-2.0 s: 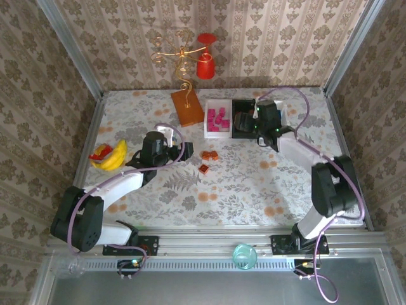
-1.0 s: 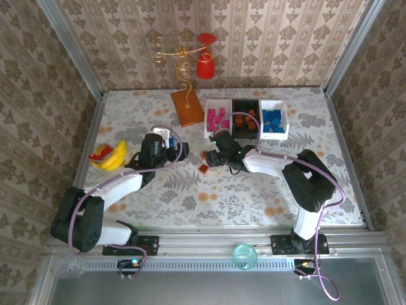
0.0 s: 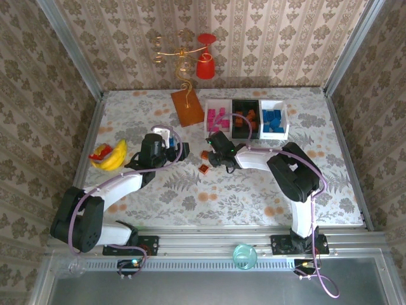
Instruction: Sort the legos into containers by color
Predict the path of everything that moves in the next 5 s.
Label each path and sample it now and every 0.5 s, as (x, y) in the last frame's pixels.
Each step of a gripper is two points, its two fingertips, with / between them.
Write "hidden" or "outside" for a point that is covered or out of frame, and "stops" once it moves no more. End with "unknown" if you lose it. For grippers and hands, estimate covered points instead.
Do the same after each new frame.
robot's left gripper: (170, 141)/(187, 142) (171, 141)/(188, 142) (180, 144)/(196, 146) (180, 143)/(197, 145) (173, 141)/(190, 142) (159, 141)/(177, 139) (167, 138)/(179, 138) (172, 137)/(179, 138) (201, 120)/(208, 122) (231, 115)/(238, 117) (257, 112)/(263, 115)
robot's right gripper: (211, 155)/(215, 153) (228, 150)/(233, 149) (241, 125)/(245, 126) (239, 107)/(245, 109) (226, 127)/(239, 127) (213, 153)/(226, 149) (217, 157)/(231, 154) (217, 157)/(232, 154) (236, 151)/(257, 149) (269, 144)/(291, 148) (284, 145)/(305, 155)

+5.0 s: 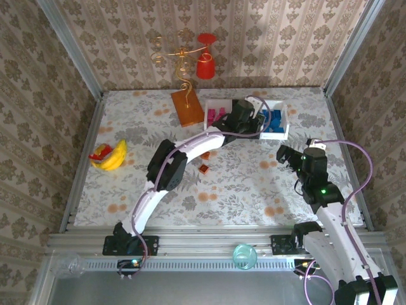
orange lego brick: (204, 169) (204, 169) hidden hidden hidden hidden hidden hidden (244, 129) stops
robot's left gripper: (259, 112)/(265, 115) (271, 104)/(282, 110) (241, 110)/(254, 116) (175, 136)/(190, 137) (150, 154)/(166, 151) (146, 162)/(162, 158) (154, 162)/(169, 160) (165, 160)/(180, 159) (161, 161)/(177, 160) (158, 162)/(174, 161) (156, 163)/(173, 161)
robot's right gripper: (284, 146)/(305, 155) (286, 146)/(308, 155) (274, 149)/(295, 157) (215, 163)/(234, 159) (191, 169)/(205, 160) (195, 169)/(201, 164) (211, 145)/(217, 142) (238, 114)/(249, 114) (206, 146)/(221, 140) (194, 153)/(208, 144) (197, 157)/(205, 151)

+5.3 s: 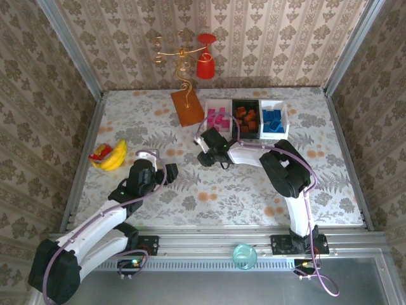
robot's left gripper: (158, 164)/(174, 163) (184, 155)/(200, 157) (204, 136)/(220, 142) (174, 135)/(192, 138) (115, 145)/(139, 139) (113, 149)/(137, 144) (120, 146)/(143, 144) stops
robot's right gripper: (199, 158)/(204, 154) (226, 129)/(232, 128) (237, 112)/(249, 113) (249, 114)/(269, 114) (276, 131)/(302, 134) (283, 146)/(307, 150) (274, 140)/(296, 141) stops

